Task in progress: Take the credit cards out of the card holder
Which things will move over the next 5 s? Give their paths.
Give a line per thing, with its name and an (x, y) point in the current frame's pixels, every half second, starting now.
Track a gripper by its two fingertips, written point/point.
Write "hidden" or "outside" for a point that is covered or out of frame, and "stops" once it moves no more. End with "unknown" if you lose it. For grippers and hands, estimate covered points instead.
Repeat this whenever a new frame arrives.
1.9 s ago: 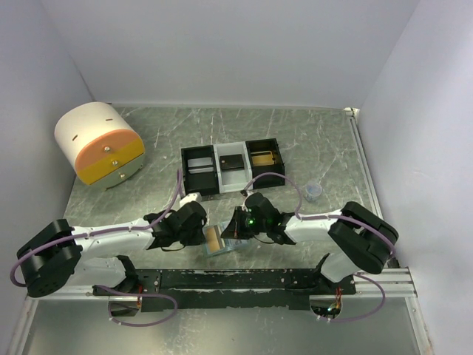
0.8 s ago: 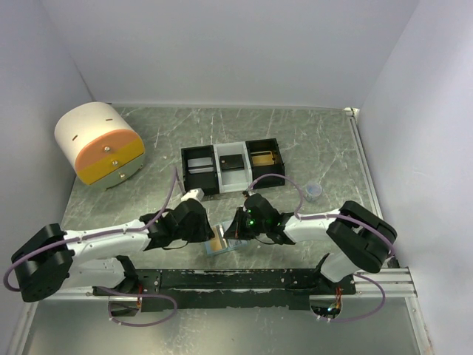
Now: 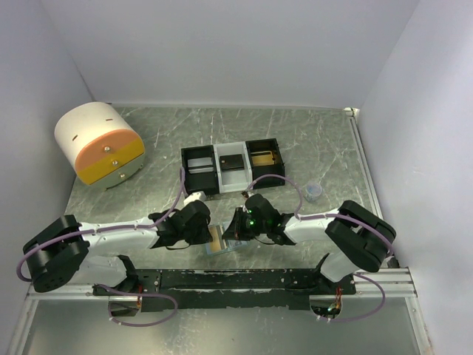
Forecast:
gold credit card: (215, 238) (217, 237) (217, 237) (219, 236) (221, 235) (221, 235) (222, 234) (224, 229) (226, 223) hidden hidden
robot's left gripper: (211, 239)/(211, 239) (210, 239)/(210, 239) (210, 239)/(210, 239) (209, 239)/(209, 239) (211, 236)/(215, 236) (214, 241)/(214, 241) (216, 241)/(216, 241) (216, 241)/(216, 241) (210, 239)/(212, 239) (201, 232)/(219, 233) (185, 213)/(208, 213)
robot's right gripper: (222, 236)/(224, 237) (224, 233)/(225, 233) (224, 234)/(225, 234) (224, 233)/(225, 233) (229, 232)/(229, 233) (228, 232)/(229, 232) (224, 234)/(226, 234) (224, 233)/(225, 234) (228, 225)/(229, 225) (241, 207)/(241, 207) (258, 185)/(259, 185)

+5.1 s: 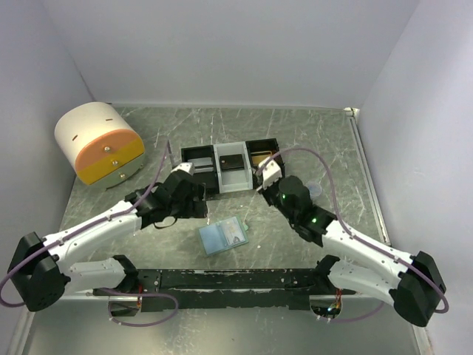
robot's left gripper: (182, 210)/(206, 210) (157, 187)/(183, 189) (146, 186)/(173, 187) (146, 188)/(173, 189) stops
robot's right gripper: (262, 180)/(263, 180) (266, 168)/(267, 167) (259, 172)/(260, 172) (259, 172)/(260, 172) (263, 161)/(263, 160) (262, 159)/(262, 158) (260, 150)/(260, 149) (259, 156)/(260, 152) (260, 164)/(262, 152) (260, 149)/(267, 136) (258, 142)/(272, 141)

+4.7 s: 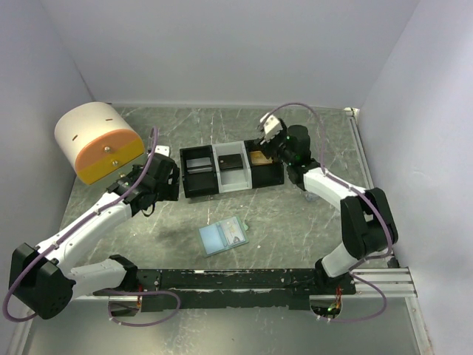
robot's left gripper: (146, 189)/(172, 191) (147, 190)/(173, 192) (165, 194)/(190, 194) (198, 217)/(216, 216) (212, 228)/(227, 226) (217, 234)/(226, 232) (219, 237)/(224, 235) (220, 235)/(221, 234) (220, 234)/(220, 234) stops
robot's right gripper: (260, 141)/(273, 130) (253, 160)/(264, 160) (227, 206)/(237, 204) (230, 224)/(239, 223) (233, 230)/(239, 229) (233, 230)/(237, 229) (232, 230)/(236, 230) (231, 230)/(235, 230) (231, 230)/(236, 230) (232, 230)/(237, 230) (227, 228)/(232, 227)

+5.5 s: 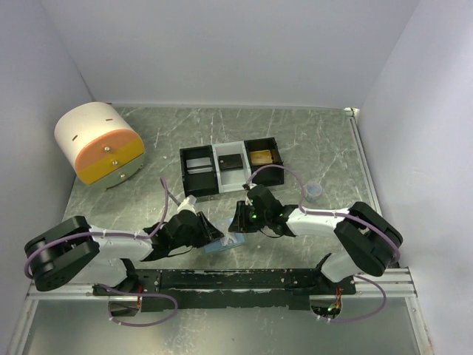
silver credit card: (227, 234) (227, 234) (223, 234) (222, 234) (222, 234) (221, 235) (216, 234) (207, 232) (203, 229) (211, 227) (216, 224)
robot's left gripper: (218, 237)/(223, 234) (222, 235)/(223, 234) (217, 236)/(217, 236) (217, 236)/(218, 235) (219, 236)/(222, 235) (220, 235)/(220, 235) (216, 236)/(216, 236) (207, 231)/(207, 231) (201, 232)/(201, 232) (212, 228)/(212, 228) (217, 226)/(217, 226)
robot's right gripper: (230, 230)/(234, 230) (230, 230)/(234, 230) (230, 229)/(234, 229) (226, 229)/(231, 228) (225, 231)/(229, 231) (225, 231)/(229, 231) (227, 231)/(232, 231) (220, 227)/(226, 226) (220, 236)/(226, 235) (226, 221)/(232, 220) (225, 217)/(230, 216)

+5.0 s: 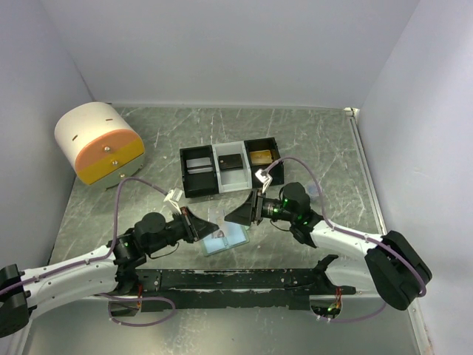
silver credit card: (217, 224) (221, 222) (223, 221) (224, 221) (224, 217) (223, 206) (221, 190) (206, 172) hidden hidden hidden
robot's left gripper: (217, 226)/(217, 226) (221, 225)/(221, 225) (222, 224)/(222, 224) (221, 225)/(222, 225) (213, 226)/(219, 227) (188, 206)/(211, 207) (135, 186)/(161, 182) (125, 189)/(152, 183) (110, 186)/(138, 177) (106, 188)/(134, 177) (96, 191)/(123, 177)
robot's right gripper: (225, 217)/(229, 215) (224, 220)/(225, 219) (224, 223)/(224, 222) (225, 223)/(225, 222) (225, 221)/(225, 221) (226, 206)/(227, 205) (224, 190)/(225, 190) (211, 176)/(212, 175) (199, 168)/(200, 167) (201, 166)/(201, 166) (201, 160)/(201, 159)

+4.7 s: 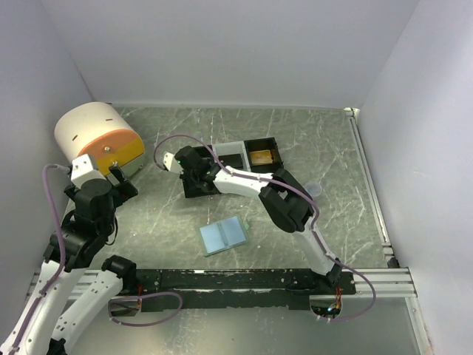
robot's left gripper: (100, 190)/(127, 177) (96, 191)/(123, 177) (96, 190)/(123, 177) (97, 190)/(124, 177) (98, 190)/(126, 177) (100, 189)/(128, 177) (112, 188)/(140, 179) stops
robot's right gripper: (201, 164)/(201, 163) (200, 158)/(201, 157) (201, 162)/(201, 159) (202, 166)/(204, 157) (201, 170)/(204, 159) (206, 161)/(218, 153) (219, 201)/(234, 196) (213, 223)/(229, 218) (202, 235)/(219, 227) (202, 238)/(220, 228) (205, 237)/(216, 231)

